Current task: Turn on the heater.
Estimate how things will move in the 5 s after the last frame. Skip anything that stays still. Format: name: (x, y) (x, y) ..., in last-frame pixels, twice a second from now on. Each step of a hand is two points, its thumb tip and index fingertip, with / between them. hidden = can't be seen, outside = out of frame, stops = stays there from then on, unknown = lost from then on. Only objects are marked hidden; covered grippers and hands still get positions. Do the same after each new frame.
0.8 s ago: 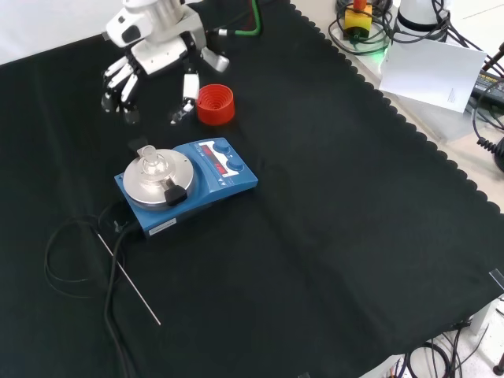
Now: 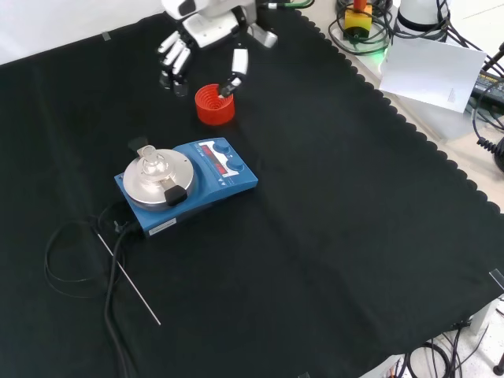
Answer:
white and black five-fingered robot hand: (221, 94)/(181, 91) (251, 100)/(214, 100) (262, 105)/(231, 109) (264, 112)/(237, 123) (268, 123)/(241, 140) (267, 128)/(238, 146) (263, 131)/(234, 149) (261, 134)/(233, 153) (259, 136)/(232, 156) (258, 139)/(232, 159) (258, 141)/(232, 160)

